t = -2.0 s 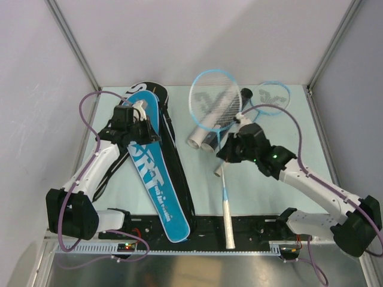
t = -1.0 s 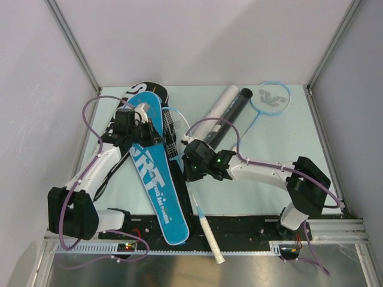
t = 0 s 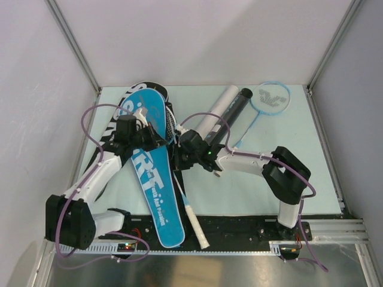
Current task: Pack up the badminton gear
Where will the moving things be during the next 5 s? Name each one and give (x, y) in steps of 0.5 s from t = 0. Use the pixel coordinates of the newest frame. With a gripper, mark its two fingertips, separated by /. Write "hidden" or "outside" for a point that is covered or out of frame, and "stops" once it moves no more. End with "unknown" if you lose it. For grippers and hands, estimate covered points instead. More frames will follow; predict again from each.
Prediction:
blue badminton racket with white grip: (170, 163) (169, 158) (169, 155) (173, 162) (177, 169) (179, 175) (176, 176) (175, 180) (175, 180) (173, 170) (172, 148)
blue racket bag: (153, 160) (156, 152) (159, 145) (159, 145) (160, 145) (160, 145) (160, 145) (160, 145) (160, 145) (161, 146) (162, 148)
robot's left gripper: (167, 143)/(167, 143) (163, 148)/(168, 145) (161, 167)/(172, 164) (163, 167)/(163, 167) (165, 165)/(165, 165) (170, 162)/(170, 162) (171, 163)/(171, 163) (171, 163)/(171, 163) (171, 163)/(171, 163) (172, 164)/(172, 164) (172, 166)/(172, 166)
robot's right gripper: (170, 168)/(170, 168) (168, 157)/(168, 157) (167, 152)/(167, 152) (166, 152)/(167, 153) (170, 164)/(178, 165) (184, 180)/(189, 180) (190, 213)/(197, 211) (186, 219)/(195, 217) (185, 226)/(195, 223) (185, 215)/(186, 215) (179, 189)/(181, 189)

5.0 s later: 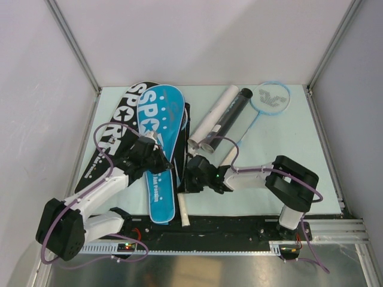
blue badminton racket with white grip: (172, 148) (171, 143) stops
blue badminton racket with white grip: (253, 124) (253, 124) (253, 124) (253, 124) (253, 124) (254, 125) (254, 125) (256, 132) (241, 129) (215, 160) (214, 169)
robot's right gripper: (179, 191)/(181, 191) (173, 178)/(175, 178) (168, 175)/(171, 176) (179, 161)/(189, 163) (220, 147)/(229, 153) (232, 149)/(241, 156) (234, 151)/(236, 153) (247, 159)/(250, 161) (232, 168)/(236, 169) (221, 204)/(225, 204) (222, 217)/(226, 216)

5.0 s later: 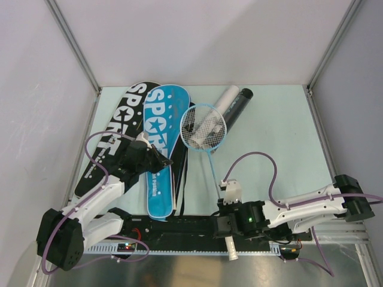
blue badminton racket with white grip: (214, 170) (203, 165) (190, 159) (179, 148) (171, 137) (169, 134) (168, 135) (167, 137) (167, 138) (166, 139) hidden
robot's left gripper: (171, 161)/(171, 161) (170, 152)/(170, 152) (171, 154)/(171, 154) (174, 160)/(174, 160) (172, 160)/(172, 160) (167, 175)/(171, 171) (163, 180)/(170, 178) (164, 180)/(164, 180) (165, 179)/(165, 179) (168, 183)/(168, 183) (167, 182)/(167, 182)
robot's right gripper: (222, 217)/(226, 216) (225, 225)/(229, 224) (208, 205)/(212, 204) (185, 171)/(189, 171) (176, 170)/(180, 170) (174, 167)/(177, 168) (171, 169)/(175, 169) (168, 174)/(175, 175) (179, 184)/(182, 184) (170, 189)/(173, 189) (164, 186)/(167, 187)

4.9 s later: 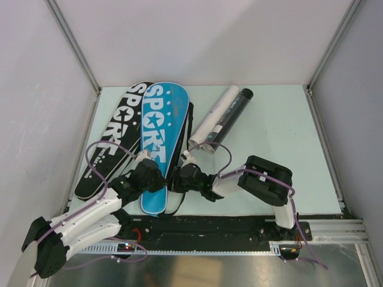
robot's left gripper: (168, 182)/(168, 182) (166, 175)/(173, 173) (165, 167)/(175, 168) (169, 171)/(179, 173) (175, 169)/(175, 169) (173, 169)/(173, 169) (168, 165)/(168, 165) (162, 160)/(162, 160) (162, 156)/(162, 156) (160, 152)/(160, 152) (159, 161)/(162, 160)
robot's right gripper: (164, 187)/(167, 187) (176, 189)/(182, 188) (202, 180)/(210, 179) (219, 174)/(227, 175) (223, 178)/(231, 178) (209, 183)/(217, 184) (176, 181)/(187, 183) (166, 186)/(181, 188) (166, 191)/(182, 191) (164, 190)/(180, 193) (176, 169)/(192, 172)

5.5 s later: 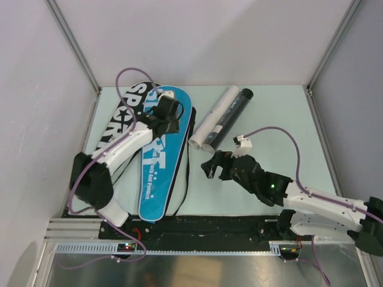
blue racket bag: (163, 146) (163, 146) (163, 146) (163, 146) (163, 146) (163, 146) (165, 148) (164, 148) (163, 147) (164, 151) (166, 160)
robot's left gripper: (164, 128)/(174, 127) (141, 127)/(154, 126) (137, 158)/(147, 155) (141, 159)/(142, 158) (143, 161)/(143, 160) (142, 161)/(144, 160) (140, 159)/(143, 156) (119, 112)/(126, 107) (113, 99)/(121, 91) (105, 117)/(111, 104) (97, 118)/(103, 104)
robot's right gripper: (203, 165)/(221, 164) (213, 166)/(231, 165) (194, 169)/(208, 171) (166, 165)/(181, 169) (166, 162)/(183, 166) (159, 158)/(174, 163) (168, 161)/(168, 161) (188, 160)/(188, 160) (187, 153)/(187, 153) (183, 165)/(183, 165) (183, 172)/(183, 172)

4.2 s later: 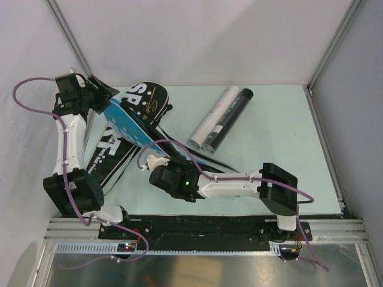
blue racket bag: (163, 147) (165, 155) (167, 162) (170, 166) (175, 172) (178, 176) (179, 178) (180, 178) (182, 180) stops
robot's left gripper: (111, 102)/(118, 92) (97, 116)/(103, 103) (101, 120)/(107, 107) (111, 127)/(113, 122) (113, 129)/(114, 129) (115, 134)/(115, 134) (115, 137)/(115, 137) stops
robot's right gripper: (184, 156)/(184, 156) (183, 169)/(183, 169) (183, 174)/(183, 174) (187, 178)/(187, 178) (171, 177)/(179, 168) (146, 150)/(155, 142) (137, 133)/(145, 127) (130, 138)/(138, 131) (131, 146)/(131, 146) (127, 170)/(128, 167) (131, 153)/(134, 150)

